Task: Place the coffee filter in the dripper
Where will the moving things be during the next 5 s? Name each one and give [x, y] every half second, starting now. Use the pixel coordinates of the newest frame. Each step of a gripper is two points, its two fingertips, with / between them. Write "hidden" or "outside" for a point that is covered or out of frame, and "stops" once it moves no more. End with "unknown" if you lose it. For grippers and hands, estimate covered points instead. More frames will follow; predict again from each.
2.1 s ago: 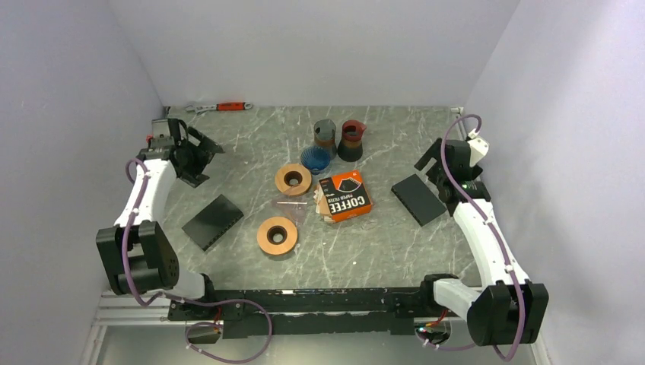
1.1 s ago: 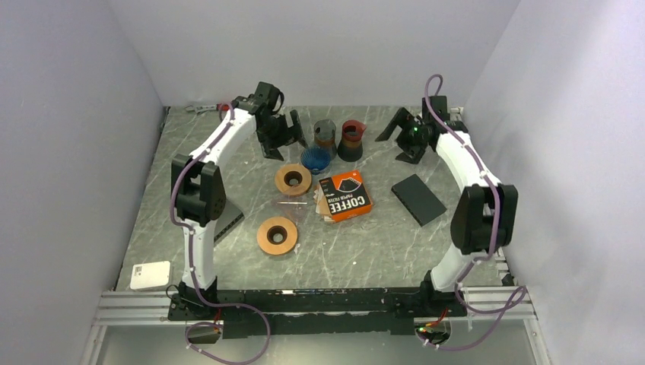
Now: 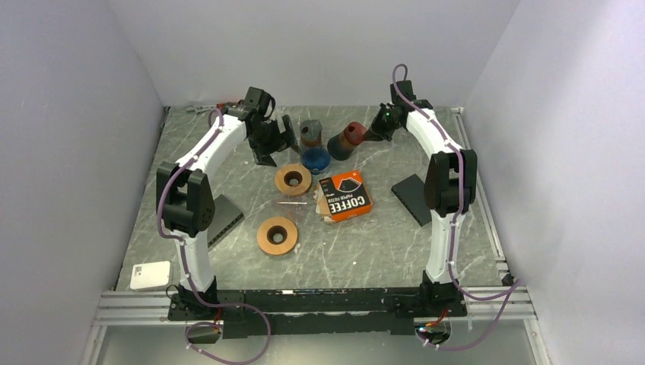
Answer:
red-rimmed dark carafe: [346, 141] [363, 150] [370, 173] [370, 182] [376, 181] [372, 188] stops
wooden ring holder: [277, 235] [277, 235] [277, 235] [277, 235] [277, 235] [277, 235] [277, 235] [277, 235] [277, 235] [274, 230] [271, 200]
orange coffee filter box: [345, 196] [344, 196] [339, 201] [332, 207] stops
robot's left gripper: [277, 165]/[301, 153] [275, 169]/[299, 158] [277, 174]/[300, 162] [279, 166]/[302, 154] [273, 179]/[297, 167] [261, 195]/[286, 183] [241, 211]/[263, 194] [248, 235]/[270, 225] [256, 241]/[275, 235] [258, 239]/[271, 236] [245, 209]/[258, 208]
robot's right gripper: [364, 139]/[364, 139] [383, 141]/[384, 141] [392, 166]/[392, 166] [386, 175]/[386, 175] [394, 178]/[394, 178] [384, 179]/[386, 179] [375, 174]/[395, 176] [366, 138]/[393, 146] [366, 139]/[391, 149] [365, 138]/[390, 149] [361, 132]/[383, 144]

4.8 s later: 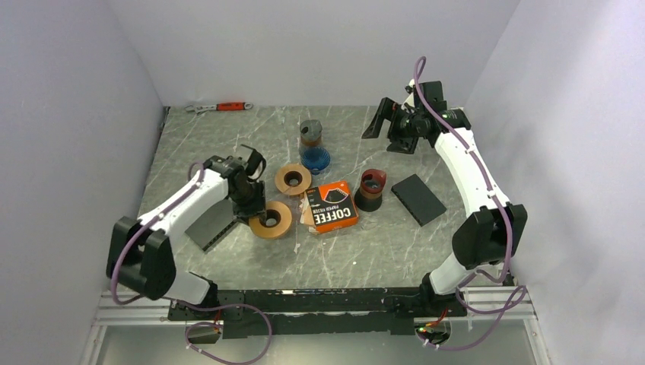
wooden ring holder: [270, 220] [273, 175] [304, 160] [316, 155] [316, 156] [328, 152] [361, 150] [380, 163] [375, 174] stops
robot's left gripper: [252, 224]/[264, 222] [253, 177]/[266, 176] [289, 157]/[301, 156] [298, 157]/[310, 156] [298, 155]/[311, 154] [291, 142]/[319, 140] [289, 137]/[317, 135] [299, 143]/[323, 137] [297, 155]/[317, 142] stops
robot's right gripper: [364, 136]/[388, 148] [354, 132]/[373, 144] [343, 143]/[352, 156] [326, 148]/[331, 158] [329, 153]/[329, 153] [336, 150]/[337, 151] [375, 151]/[377, 151] [392, 169]/[393, 170] [387, 178]/[388, 179] stops

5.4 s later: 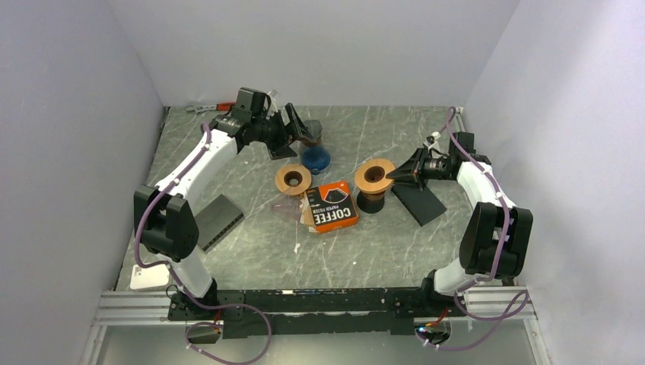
robot's left gripper: [297, 154]/[315, 140] [298, 153]/[315, 139] [295, 152]/[315, 137] [279, 151]/[301, 139] [262, 158]/[286, 146] [270, 172]/[291, 160] [276, 186]/[301, 184] [278, 183]/[303, 186] [291, 161]/[310, 157] [300, 162]/[310, 155] [306, 164]/[307, 163]
robot's right gripper: [387, 177]/[388, 179] [387, 178]/[392, 186] [393, 172]/[408, 187] [416, 142]/[439, 157] [430, 147]/[453, 167] [420, 160]/[441, 181] [411, 161]/[429, 183] [407, 157]/[424, 179] [405, 152]/[422, 174] stops

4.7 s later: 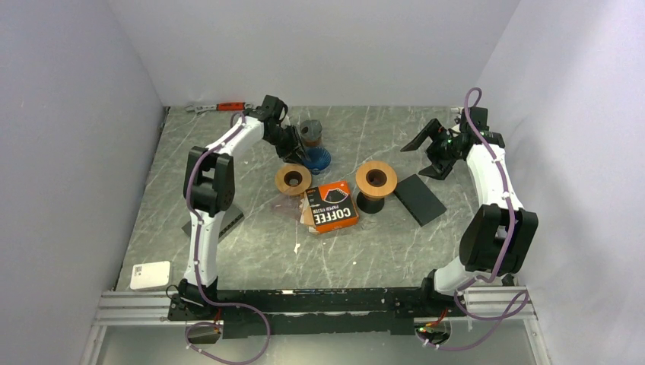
blue ribbed dripper: [316, 159] [315, 160] [317, 162] [333, 154] [336, 145] [339, 142] [341, 139] [347, 133] [372, 137] [382, 155] [382, 159]
robot's left gripper: [304, 164]/[309, 160] [306, 167]/[307, 167] [305, 169]/[305, 169] [324, 155]/[324, 155] [324, 148]/[324, 148] [327, 145]/[327, 145] [326, 140]/[338, 137] [290, 123]/[306, 112] [276, 137]/[297, 128] [260, 137]/[284, 129] [266, 137]/[289, 128]
robot's right gripper: [403, 150]/[420, 172] [403, 150]/[420, 171] [406, 135]/[425, 155] [368, 124]/[389, 135] [348, 138]/[362, 143] [349, 145]/[352, 146] [352, 145]/[353, 145] [358, 140]/[358, 141] [389, 143]/[390, 143] [394, 167]/[394, 167] [393, 168]/[394, 168]

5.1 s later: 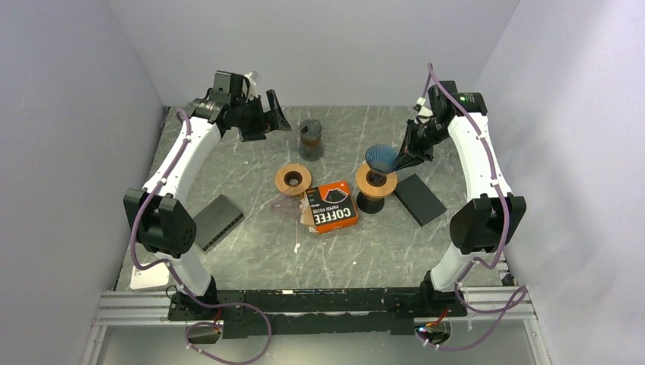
blue ribbed dripper: [382, 159] [380, 163] [380, 168] [381, 168] [382, 168] [382, 168] [381, 169] [380, 170] stops
robot's left gripper: [267, 137]/[290, 128] [276, 138]/[299, 130] [284, 141]/[305, 134] [297, 139]/[315, 133] [337, 149]/[350, 146] [357, 158]/[368, 155] [361, 160]/[368, 158] [363, 163]/[368, 162] [367, 164]/[369, 164] [361, 168]/[369, 166] [360, 171]/[367, 170]

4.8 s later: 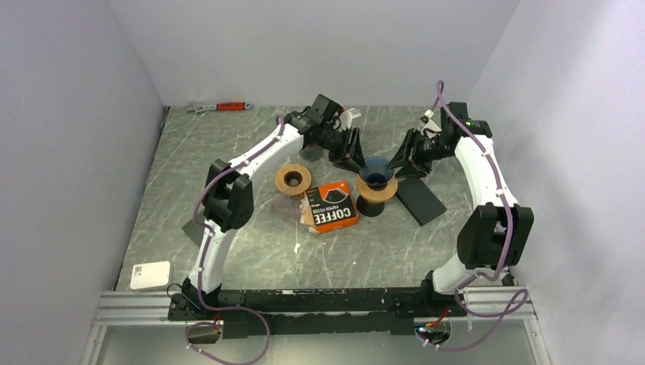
robot's left gripper: [359, 172]/[367, 170] [360, 174]/[367, 173] [365, 173]/[368, 173] [363, 174]/[365, 174] [362, 174]/[365, 173] [357, 162]/[375, 161] [317, 142]/[342, 142] [283, 166]/[307, 159] [302, 193]/[317, 189] [288, 203]/[302, 202] [300, 204]/[309, 203]
robot's right gripper: [387, 168]/[395, 175] [390, 174]/[392, 176] [391, 179]/[392, 180] [390, 179]/[391, 180] [390, 180]/[391, 181] [390, 163]/[400, 171] [394, 147]/[413, 159] stops

